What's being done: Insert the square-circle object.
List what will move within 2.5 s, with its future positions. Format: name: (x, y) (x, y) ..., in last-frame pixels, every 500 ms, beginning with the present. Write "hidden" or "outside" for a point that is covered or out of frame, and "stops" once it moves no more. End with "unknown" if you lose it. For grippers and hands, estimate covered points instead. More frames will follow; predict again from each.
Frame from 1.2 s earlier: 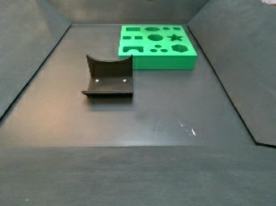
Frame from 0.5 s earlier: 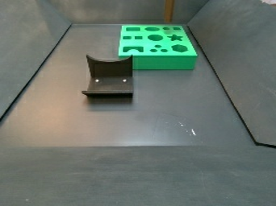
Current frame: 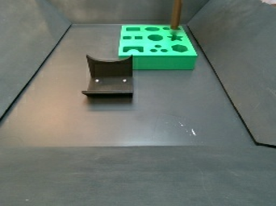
brown square-circle peg: (177, 10) (174, 11) (171, 10) (171, 8) (174, 8) (178, 10)

